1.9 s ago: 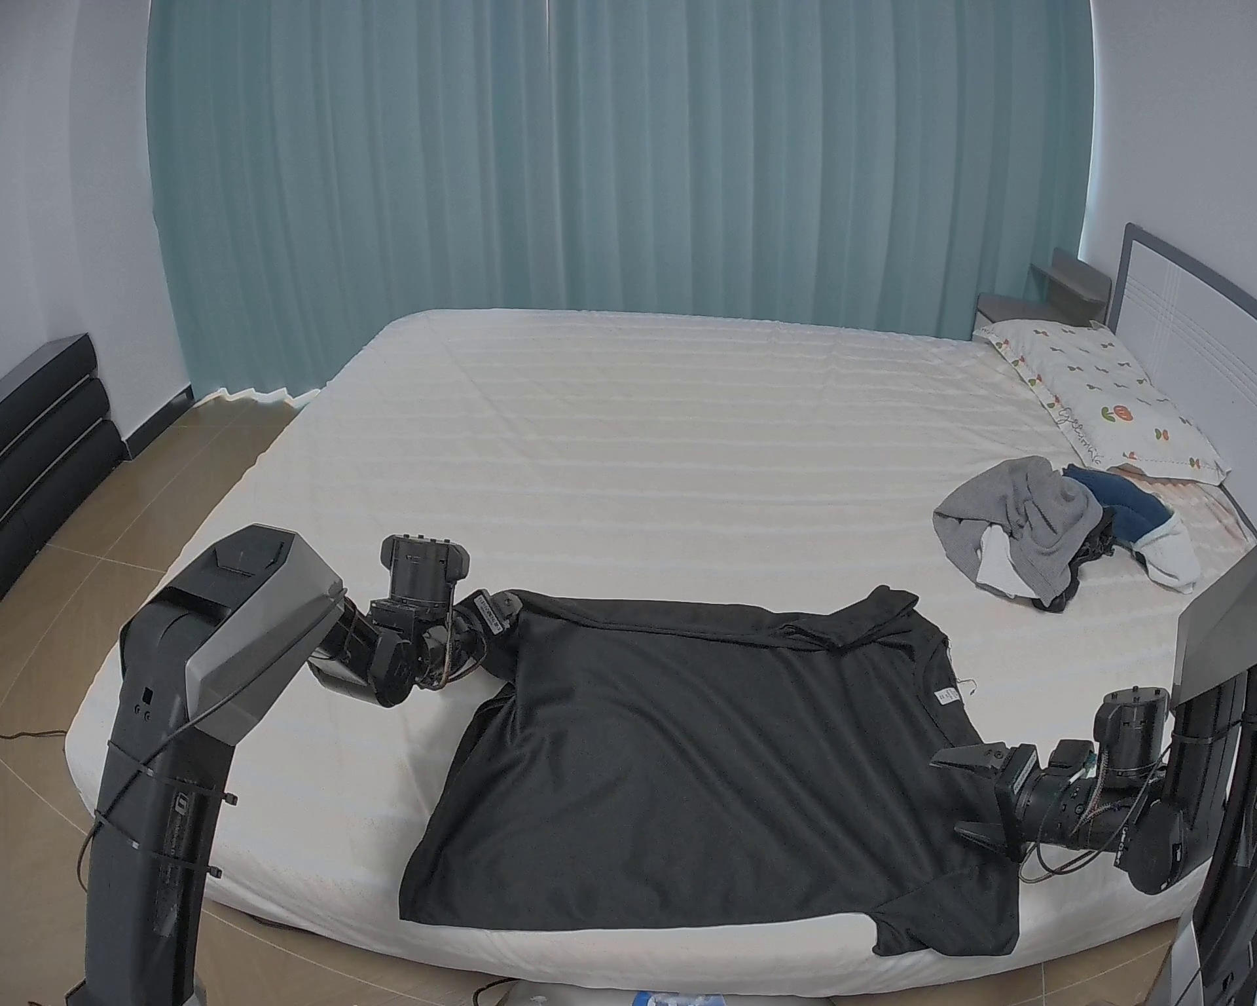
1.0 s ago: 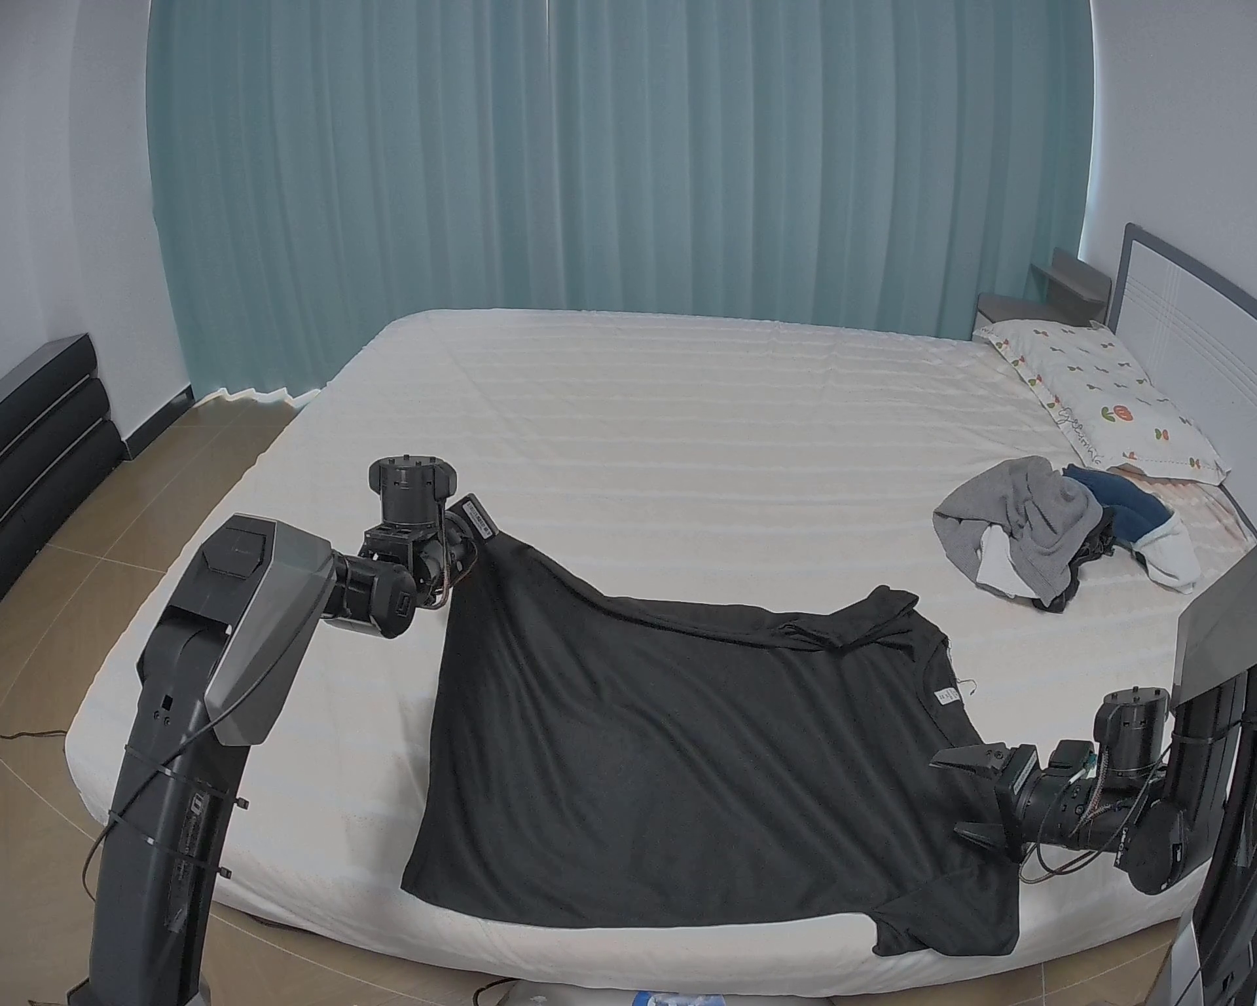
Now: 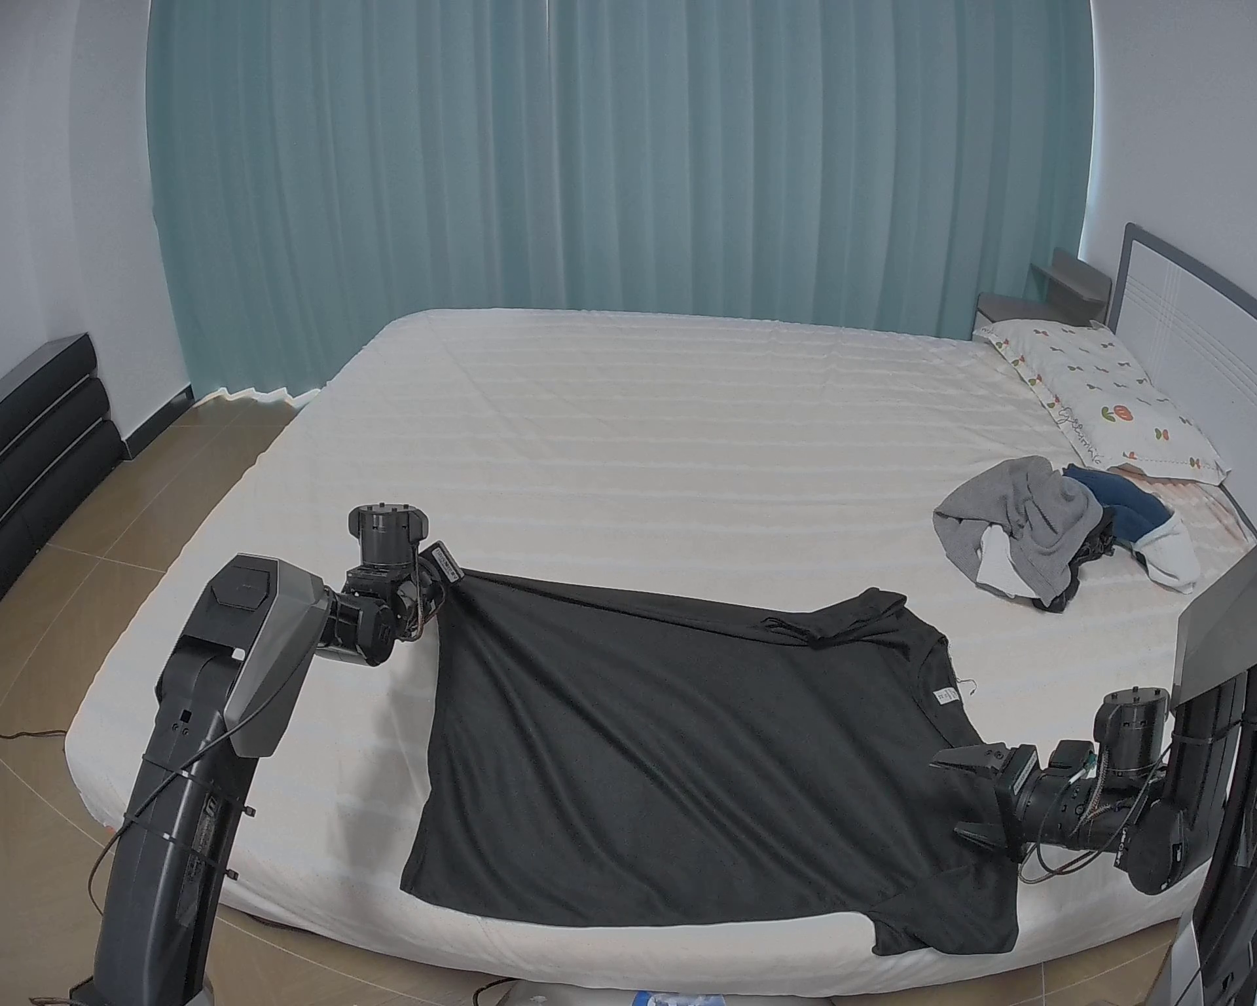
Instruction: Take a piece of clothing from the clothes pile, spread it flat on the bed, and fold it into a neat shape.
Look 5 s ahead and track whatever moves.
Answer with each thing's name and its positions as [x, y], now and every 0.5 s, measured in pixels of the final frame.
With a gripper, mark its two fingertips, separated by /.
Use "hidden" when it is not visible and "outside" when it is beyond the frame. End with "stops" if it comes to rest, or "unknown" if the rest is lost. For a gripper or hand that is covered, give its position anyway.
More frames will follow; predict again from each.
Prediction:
black T-shirt: [699, 758] [699, 758] [699, 756] [699, 743] [699, 723] [699, 719] [696, 718] stops
robot's left gripper: [431, 573]/[435, 570] [404, 604]/[459, 562] [391, 670]/[450, 624] [388, 789]/[452, 739] [399, 831]/[474, 792] [432, 823]/[451, 815] [393, 836]/[398, 835] [368, 843]/[373, 843] [365, 844]/[369, 843] [367, 832]/[371, 831] [372, 791]/[377, 789]
robot's right gripper: [939, 752]/[960, 818] [939, 752]/[961, 818] [939, 754]/[961, 819] [939, 755]/[961, 820] [939, 754]/[961, 820] [939, 754]/[961, 820] [940, 754]/[961, 820] [969, 728]/[998, 786] [988, 754]/[1027, 800] [983, 791]/[995, 802] [985, 717]/[988, 719]

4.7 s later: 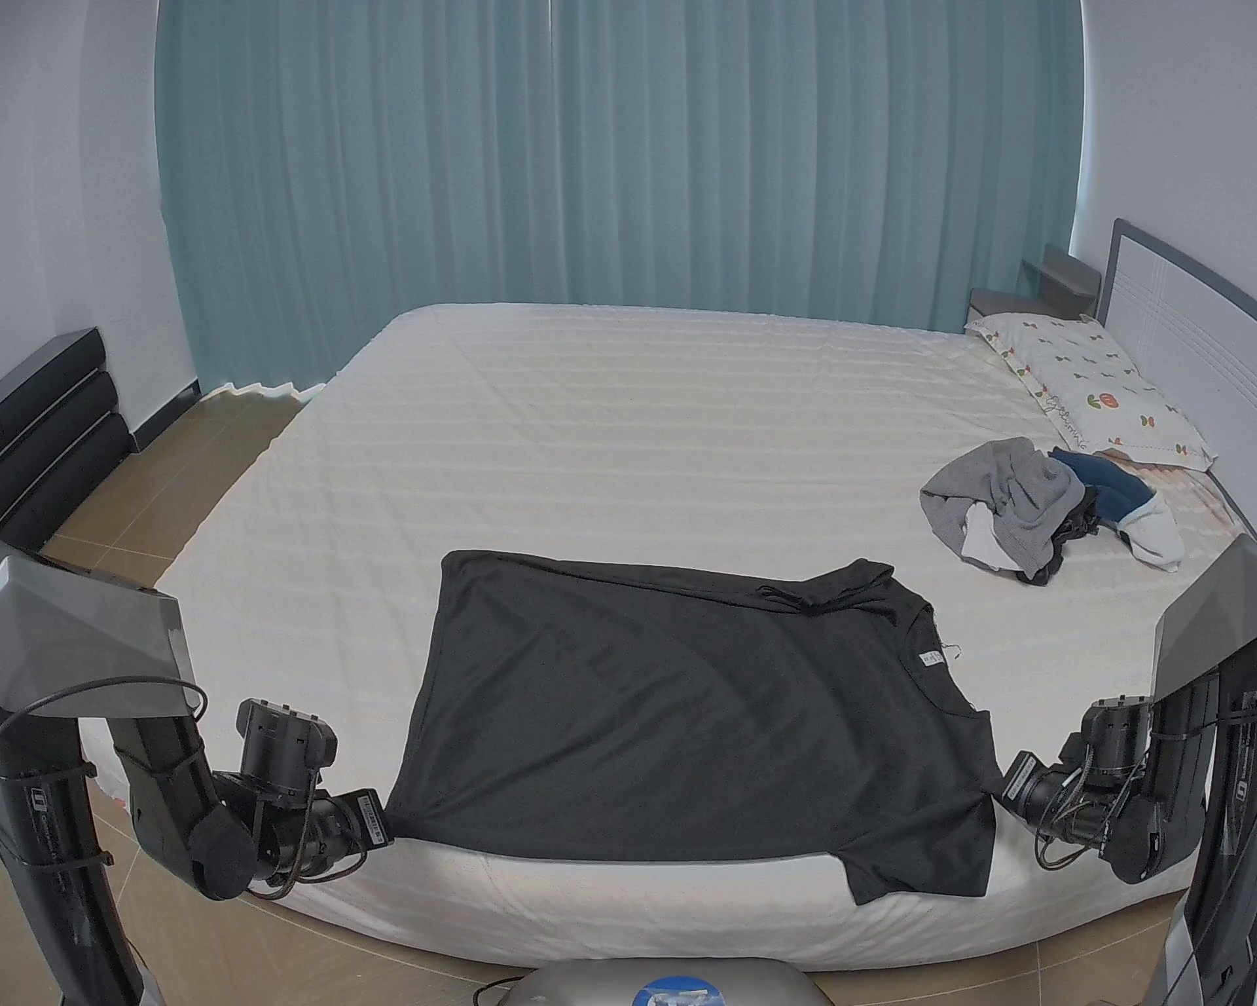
robot's left gripper: [366, 818]/[370, 817] [376, 792]/[380, 790] [378, 801]/[382, 799] [378, 803]/[382, 801] [378, 805]/[382, 803] [369, 822]/[374, 820] [340, 847]/[345, 847] [337, 850]/[342, 850] [352, 813]/[356, 813] [383, 787]/[387, 785] [395, 781]/[399, 779]
robot's right gripper: [989, 768]/[992, 771] [972, 709]/[977, 714] [958, 695]/[1001, 736] [940, 792]/[992, 816] [956, 824]/[960, 825] [981, 870]/[984, 871] [996, 921]/[999, 921] [987, 917]/[994, 917] [963, 797]/[1024, 815] [941, 706]/[998, 731] [915, 686]/[970, 715]

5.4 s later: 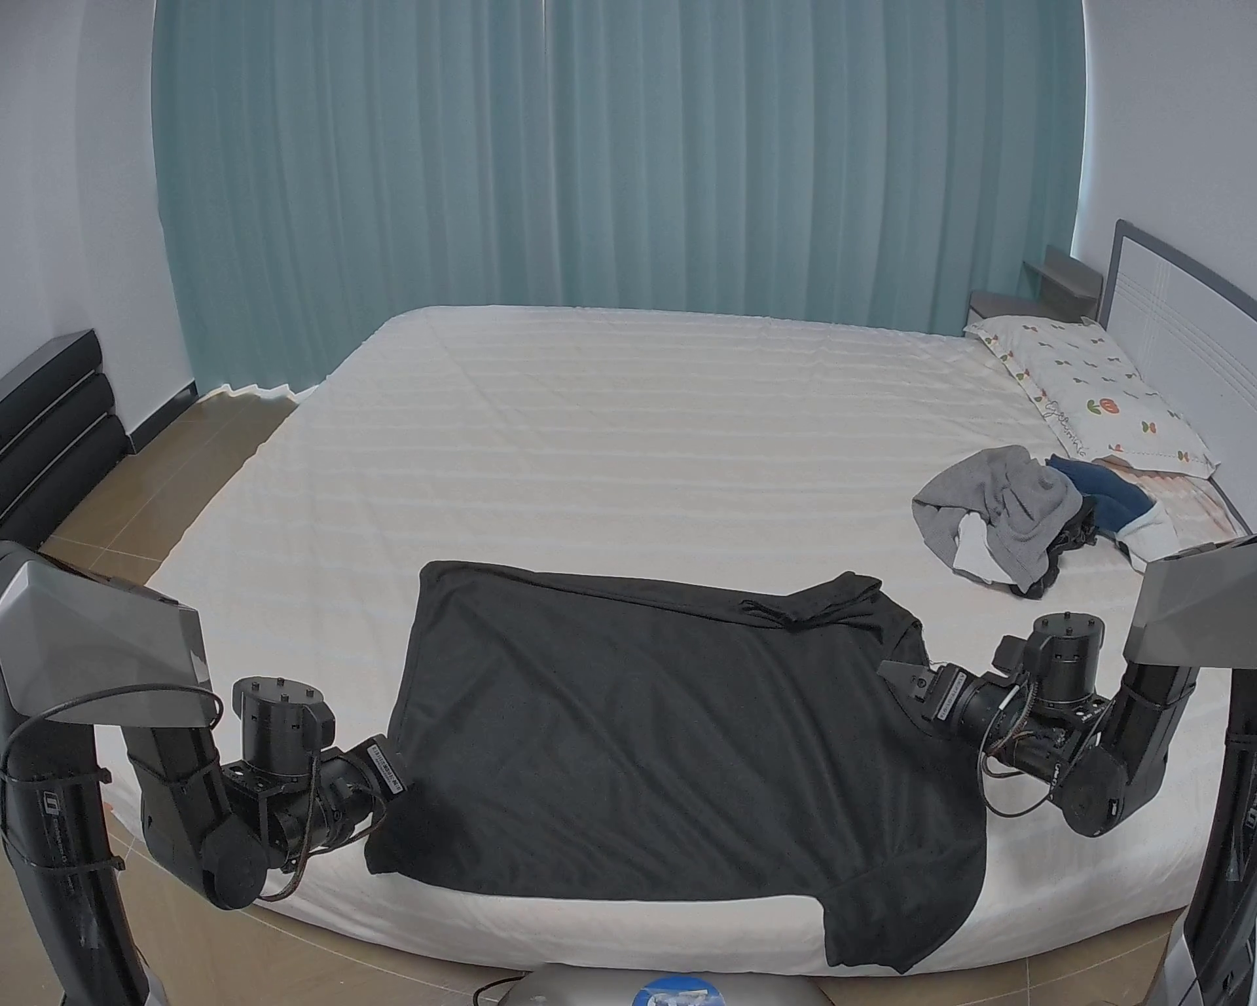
black T-shirt: [674, 747] [676, 772] [676, 772] [677, 766] stops
robot's right gripper: [886, 655]/[943, 686] [848, 586]/[902, 630] [815, 573]/[865, 622] [825, 585]/[840, 598] [831, 544]/[834, 547] [828, 509]/[830, 512] [800, 509]/[853, 546] [839, 551]/[892, 592] [858, 554]/[908, 599] [855, 568]/[905, 606] [883, 597]/[886, 600]

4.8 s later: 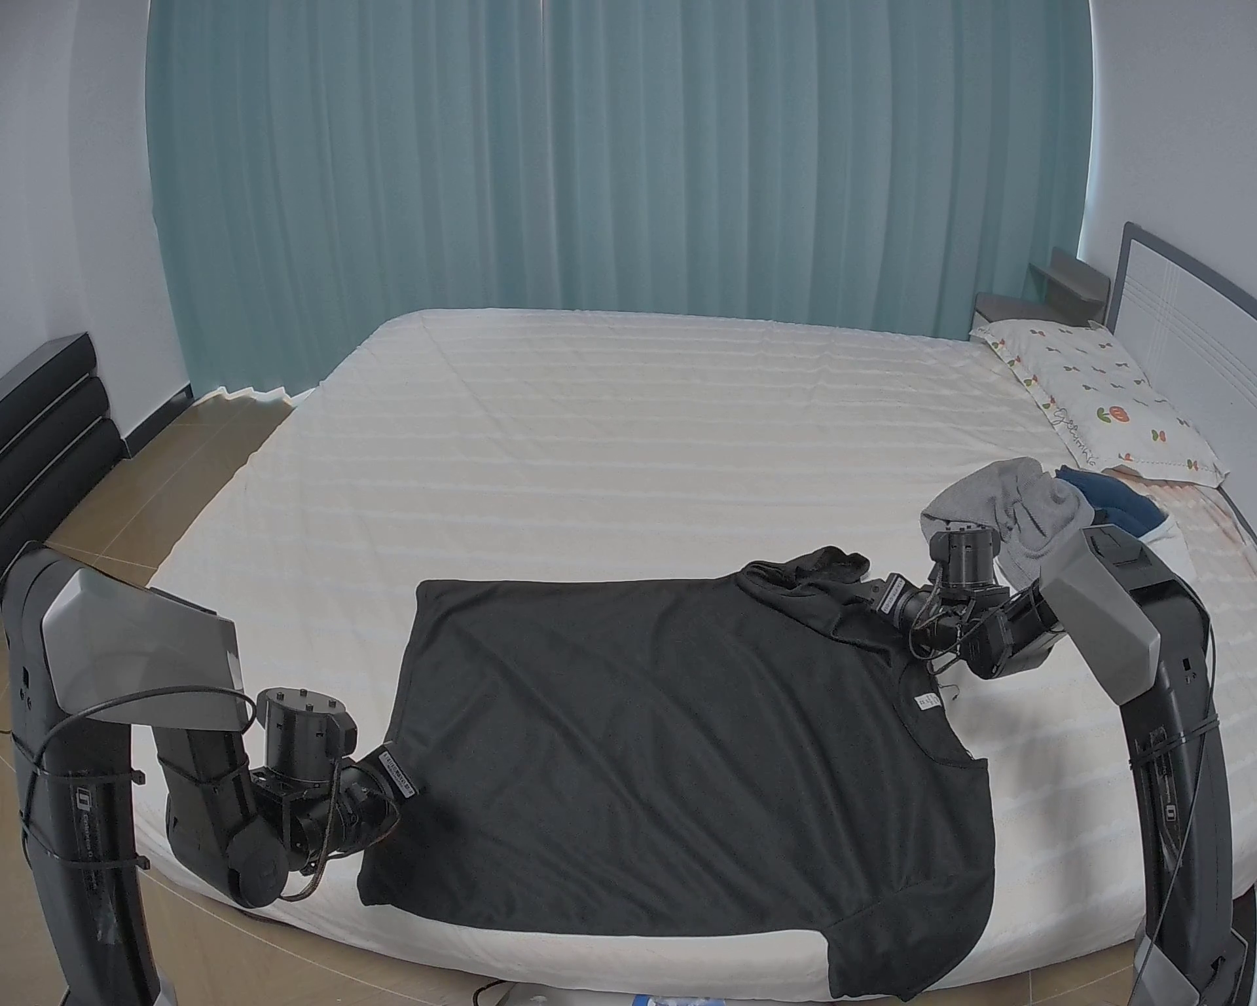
black T-shirt: [680, 760] [680, 760] [680, 760] [680, 760] [680, 760] [680, 760] [680, 758] [682, 752] [682, 758] [681, 743] [680, 727]
robot's right gripper: [865, 587]/[899, 613] [900, 580]/[903, 582] [911, 594]/[917, 598] [872, 519]/[920, 561] [787, 545]/[842, 584] [782, 543]/[834, 583] [806, 563]/[809, 565] [811, 522]/[815, 524] [789, 529]/[847, 558] [830, 561]/[889, 595] [898, 639]/[947, 688]

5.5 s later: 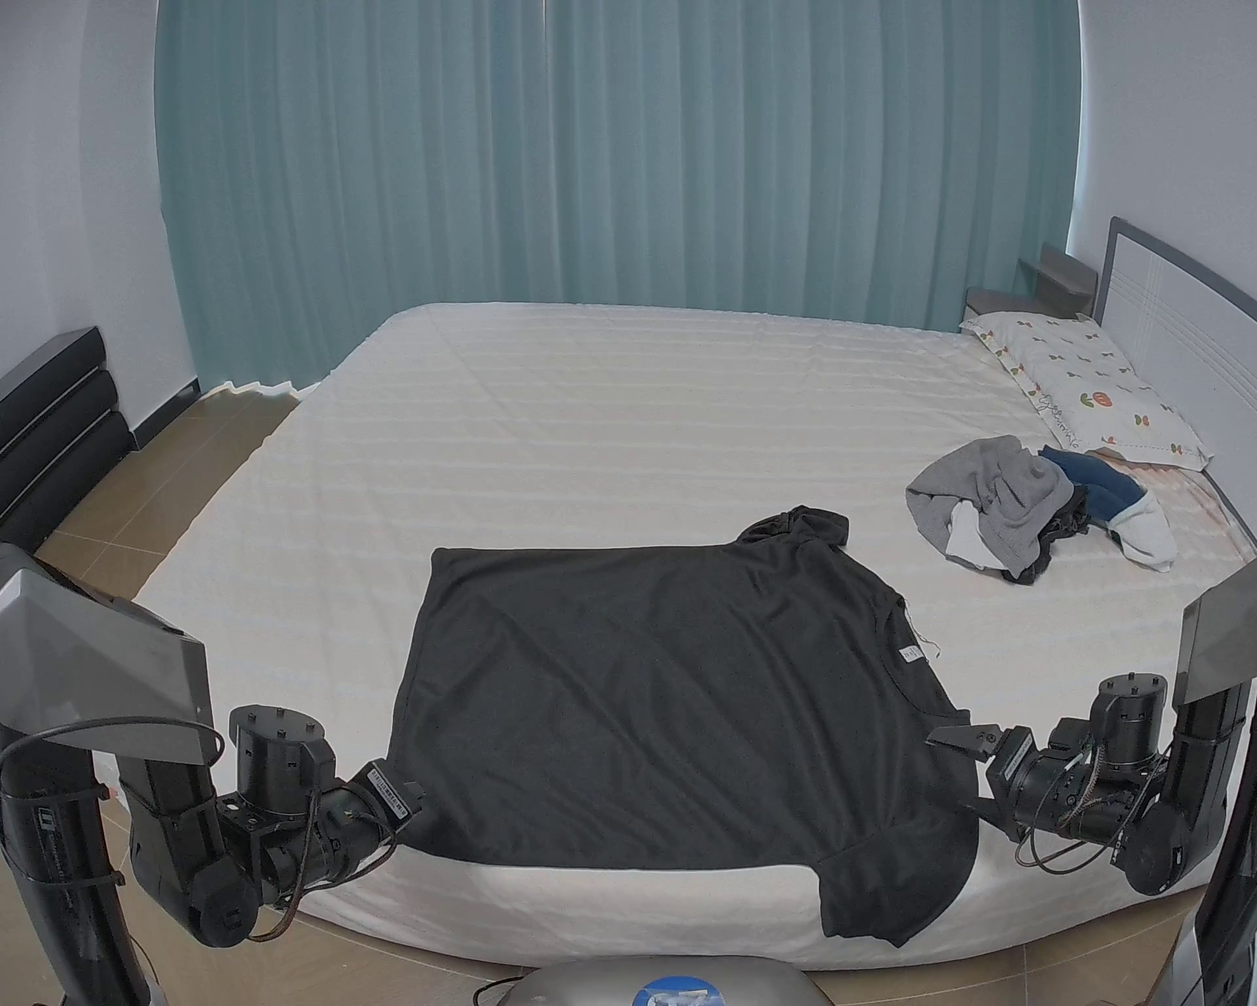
black T-shirt: [680, 711] [678, 694] stops
robot's left gripper: [414, 795]/[418, 792] [376, 755]/[378, 752] [349, 796]/[414, 768] [375, 797]/[446, 779] [372, 807]/[448, 793] [401, 807]/[408, 806] [395, 802]/[399, 801] stops
robot's right gripper: [937, 732]/[965, 794] [933, 754]/[963, 815] [927, 764]/[958, 824] [924, 766]/[956, 825] [923, 768]/[955, 827] [923, 771]/[955, 830] [933, 783]/[975, 830] [931, 757]/[975, 803] [941, 770]/[951, 781] [939, 730]/[941, 733] [924, 738]/[973, 770]

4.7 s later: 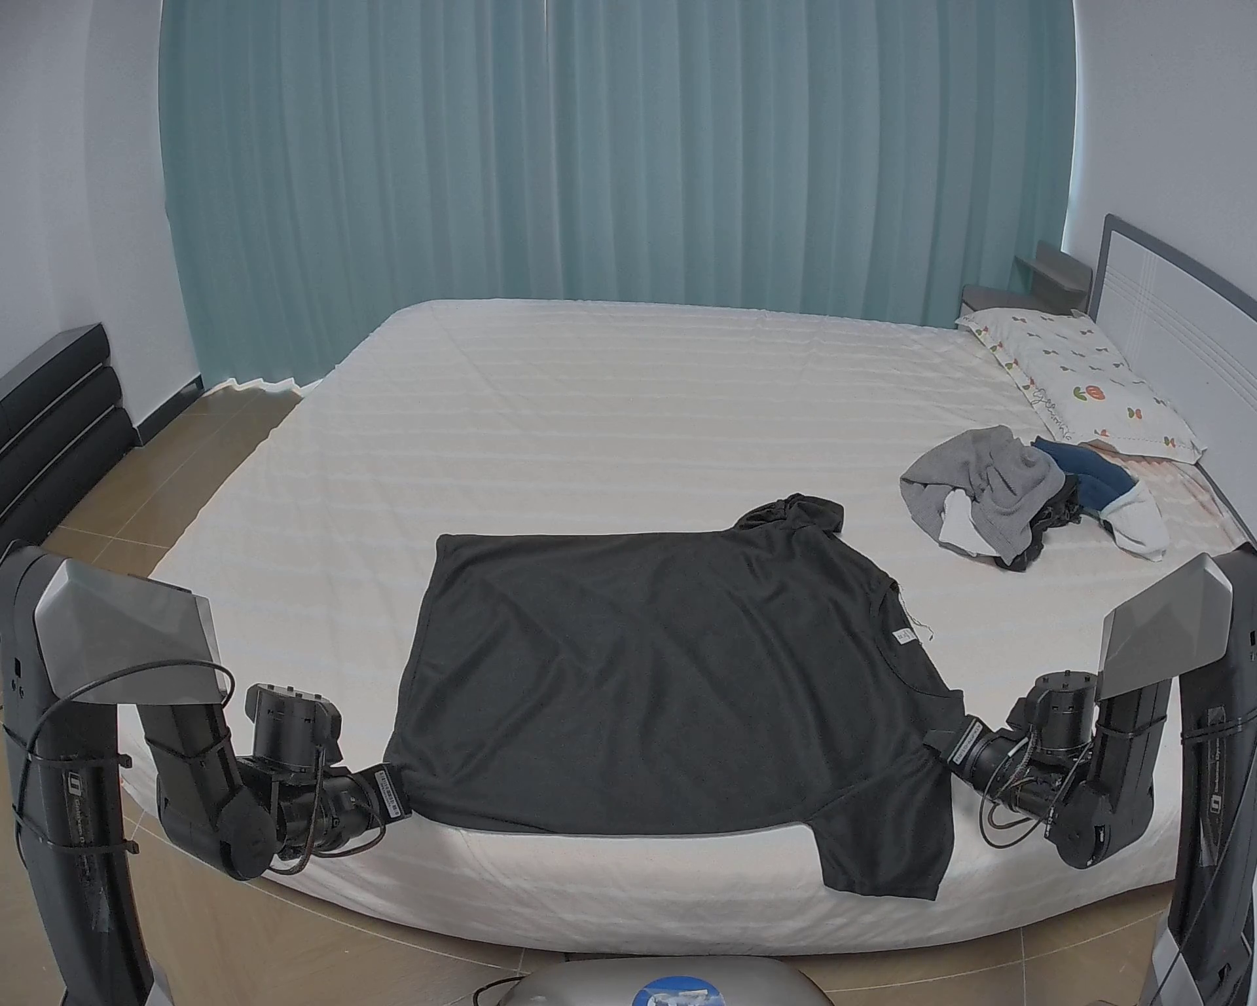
black T-shirt: [678, 686] [678, 686] [678, 686] [678, 686] [680, 688] [678, 692] [676, 705] [677, 718] [679, 731] [680, 732] [681, 715]
robot's left gripper: [399, 798]/[403, 796] [399, 798]/[403, 796] [399, 797]/[403, 796] [399, 797]/[403, 796] [398, 798]/[402, 797] [377, 799]/[381, 798] [352, 808]/[356, 808] [332, 844]/[337, 845] [327, 866]/[331, 867] [340, 800]/[345, 799] [364, 721]/[368, 719]
robot's right gripper: [930, 727]/[946, 741] [924, 769]/[972, 793] [908, 787]/[959, 803] [927, 798]/[941, 802] [954, 819]/[957, 820] [953, 837]/[956, 838] [954, 888]/[958, 888] [966, 896]/[970, 896] [977, 908]/[981, 907] [978, 810]/[981, 811] [964, 744]/[967, 745]

